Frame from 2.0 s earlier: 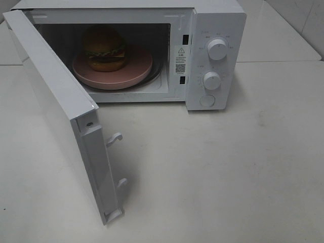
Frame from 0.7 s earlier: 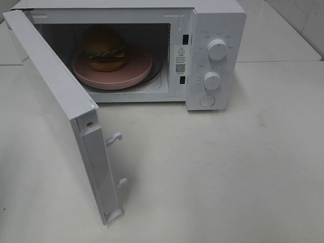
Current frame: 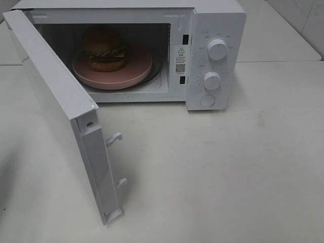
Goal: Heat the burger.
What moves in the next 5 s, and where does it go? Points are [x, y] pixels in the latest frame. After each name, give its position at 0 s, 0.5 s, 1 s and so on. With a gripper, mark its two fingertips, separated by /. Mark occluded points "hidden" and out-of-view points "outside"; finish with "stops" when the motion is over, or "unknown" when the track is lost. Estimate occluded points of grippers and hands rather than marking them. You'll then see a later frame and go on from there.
white microwave door: [62, 109] [62, 109] [65, 108] [100, 81] [107, 66] [107, 64] stops
left gripper: outside outside [30, 73]/[33, 76] [64, 56]/[68, 58] [95, 53]/[99, 55] [118, 50]/[123, 52] [121, 48]/[125, 50] [141, 71]/[145, 75] [142, 114]/[146, 114] outside outside

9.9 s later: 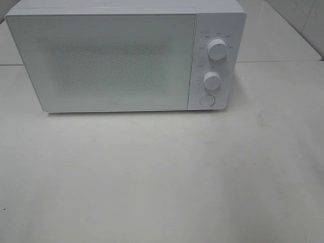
right gripper: outside [300, 46]/[322, 37] [284, 42]/[306, 38] [250, 52]/[289, 48] [227, 71]/[269, 68] [207, 87]/[247, 86] [193, 86]/[231, 86] [196, 80]/[230, 79] [199, 80]/[226, 79] [202, 80]/[223, 79] [204, 79]/[221, 79]

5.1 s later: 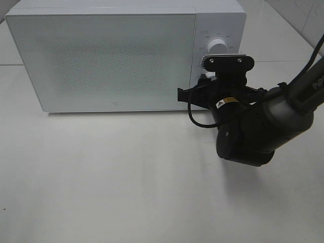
right gripper: [204, 79]/[221, 79] [204, 79]/[221, 81] [204, 78]/[221, 82] [205, 75]/[220, 84] [208, 73]/[217, 87] [212, 72]/[213, 88] [213, 72]/[211, 91] [215, 72]/[209, 94] [216, 72]/[208, 97] [215, 75]/[212, 103] [213, 82]/[217, 116]

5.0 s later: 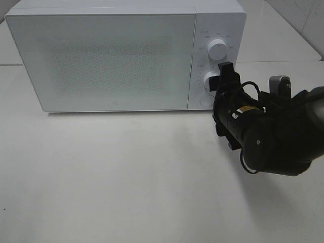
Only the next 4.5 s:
right gripper: [213, 82]/[217, 116] [189, 111]/[204, 121] [186, 141]/[197, 121] [195, 129]/[201, 110] [243, 124]/[241, 109] [274, 117]/[268, 106] outside outside outside outside

